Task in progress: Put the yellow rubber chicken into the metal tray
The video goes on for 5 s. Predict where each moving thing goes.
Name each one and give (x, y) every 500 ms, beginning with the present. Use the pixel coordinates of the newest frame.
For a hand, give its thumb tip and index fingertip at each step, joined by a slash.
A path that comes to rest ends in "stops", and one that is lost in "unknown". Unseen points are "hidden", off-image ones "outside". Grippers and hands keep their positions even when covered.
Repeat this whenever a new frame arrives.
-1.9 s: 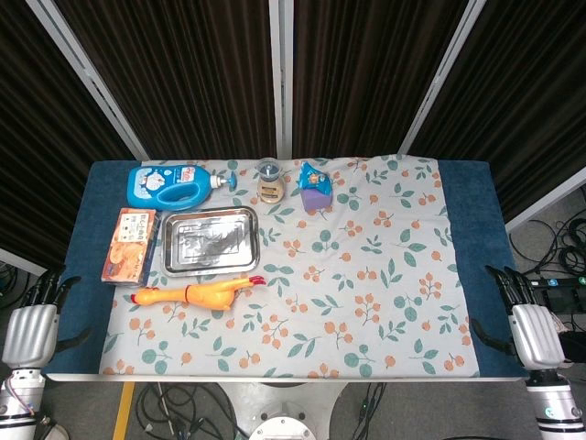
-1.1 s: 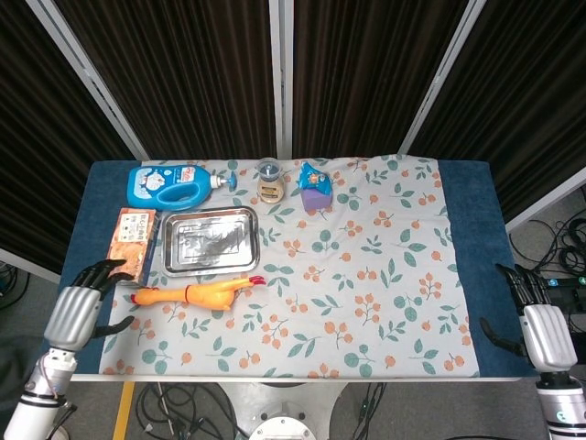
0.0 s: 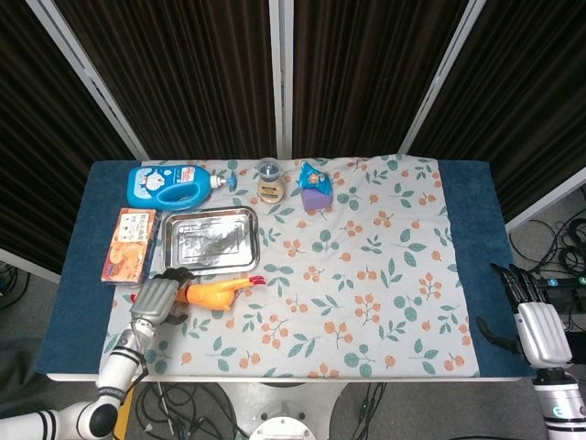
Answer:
yellow rubber chicken: (202, 294) (202, 294) (202, 298) (202, 297) (215, 293) (255, 282) (272, 271) (277, 271) (276, 268) (273, 266) (273, 272)
left robot hand: (188, 316)/(194, 278) (179, 313)/(185, 286) (174, 313)/(180, 292) (174, 313)/(179, 298) (186, 310)/(187, 299) (223, 298)/(225, 285) (241, 287)/(244, 271) (246, 286)/(247, 271) (246, 282)/(246, 268) stops
right robot hand: (477, 318)/(491, 264) (476, 317)/(489, 263) (477, 317)/(489, 262) (478, 316)/(490, 262) (455, 314)/(459, 258) (377, 313)/(360, 258) (321, 298)/(294, 249) (309, 289)/(283, 247) (310, 288)/(286, 248) (304, 280)/(284, 250) (299, 290)/(282, 261)

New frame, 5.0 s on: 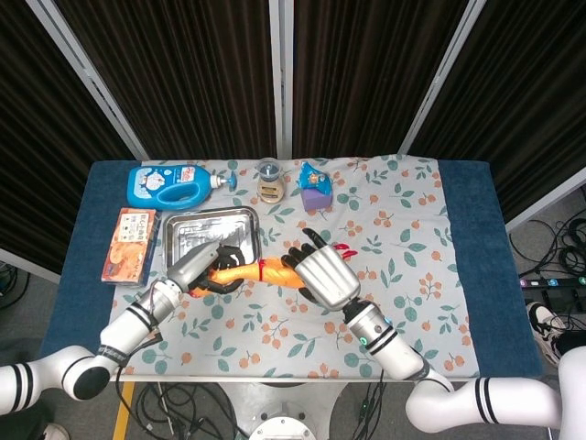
yellow rubber chicken: (273, 272) (273, 267) (273, 265) (274, 266) (274, 269) (272, 271) (266, 258) (244, 238) (220, 233) (202, 236) (202, 236)
left robot hand: (243, 280)/(243, 266) (243, 279)/(243, 265) (244, 278)/(244, 264) (245, 279)/(245, 265) (245, 280)/(245, 265) (242, 279)/(243, 264) (231, 270)/(232, 258) (210, 254)/(212, 241) (192, 249)/(192, 228) (181, 260)/(174, 209) (138, 278)/(129, 222)
right robot hand: (299, 290)/(282, 261) (304, 283)/(284, 251) (309, 286)/(279, 239) (307, 283)/(281, 244) (302, 282)/(282, 254) (300, 287)/(279, 256) (313, 274)/(291, 227) (350, 269)/(334, 209) (376, 273)/(365, 212) (398, 275)/(393, 215) (449, 285)/(452, 230)

